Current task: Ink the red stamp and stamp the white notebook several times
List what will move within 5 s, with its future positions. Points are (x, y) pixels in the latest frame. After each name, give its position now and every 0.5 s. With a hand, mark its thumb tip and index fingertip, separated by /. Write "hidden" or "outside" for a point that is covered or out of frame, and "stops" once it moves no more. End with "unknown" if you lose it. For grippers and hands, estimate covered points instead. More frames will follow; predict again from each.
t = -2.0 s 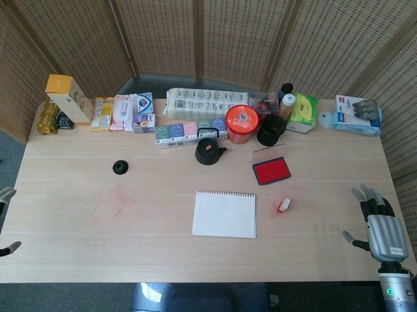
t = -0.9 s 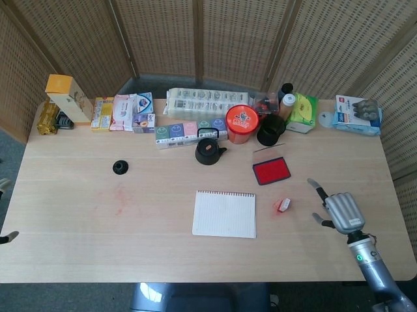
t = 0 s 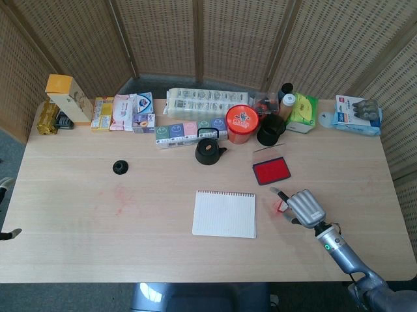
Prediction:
small red and white stamp: (283, 205) (283, 205) (283, 204) (282, 203) (281, 203) (281, 203) (280, 200) stops
right robot hand: (283, 213)/(271, 189) (280, 207)/(269, 184) (276, 205)/(266, 181) (279, 209)/(268, 185) (289, 211)/(277, 188) (287, 209)/(274, 187) (282, 203)/(271, 181) (283, 201)/(275, 178) (290, 206)/(282, 186) (296, 208)/(287, 189) (298, 210)/(289, 191)

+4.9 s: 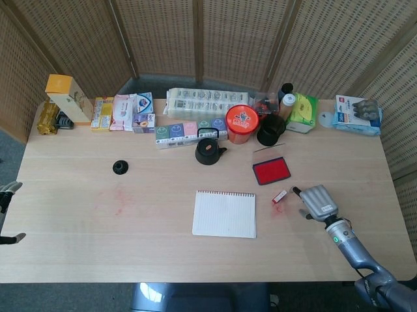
right robot hand: (300, 211)/(291, 191) (293, 207)/(283, 189) (289, 204)/(278, 187) (284, 208)/(273, 190) (289, 211)/(278, 193) (297, 211)/(287, 192) (295, 206)/(286, 188) (289, 204)/(280, 190) (284, 203)/(277, 193) (281, 201)/(276, 194) (280, 201)/(275, 195)

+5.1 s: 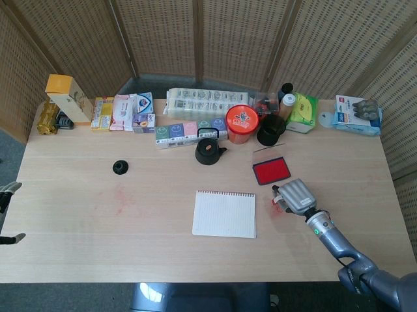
small red and white stamp: (279, 198) (278, 198) (274, 189) (267, 170) (265, 168) (268, 170) (267, 167) (261, 175) (254, 188) (238, 194) (217, 198)
right robot hand: (280, 201)/(275, 195) (278, 201)/(274, 195) (274, 192)/(270, 186) (267, 173)/(263, 167) (266, 171)/(262, 165) (268, 172)/(264, 166) (268, 170)/(264, 164) (263, 178)/(259, 172) (255, 191)/(252, 184) (240, 198)/(236, 191) (219, 201)/(214, 195)

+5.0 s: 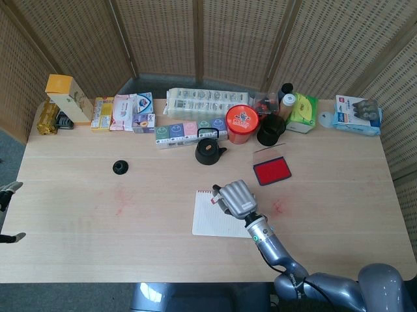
small red and white stamp: (217, 198) (208, 200) (208, 202) (207, 203) (208, 203) (211, 201) (222, 202) (224, 203) stops
right robot hand: (219, 201)/(214, 195) (210, 202)/(206, 196) (209, 205)/(205, 198) (208, 205)/(203, 199) (209, 205)/(204, 199) (212, 205)/(207, 198) (223, 205)/(218, 198) (226, 206)/(221, 199) stops

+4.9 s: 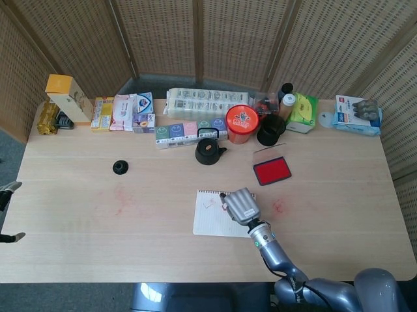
small red and white stamp: (227, 205) (228, 196) (237, 200) (242, 204) (243, 206) (243, 206) (243, 206) (244, 198) (254, 183) (277, 181) (295, 188)
right robot hand: (227, 208)/(223, 201) (230, 200)/(225, 193) (238, 203)/(233, 196) (243, 207)/(238, 200) (244, 209)/(240, 202) (244, 209)/(240, 202) (244, 209)/(240, 202) (245, 202)/(240, 194) (255, 187)/(251, 179) (278, 184)/(274, 177) (297, 191)/(293, 184)

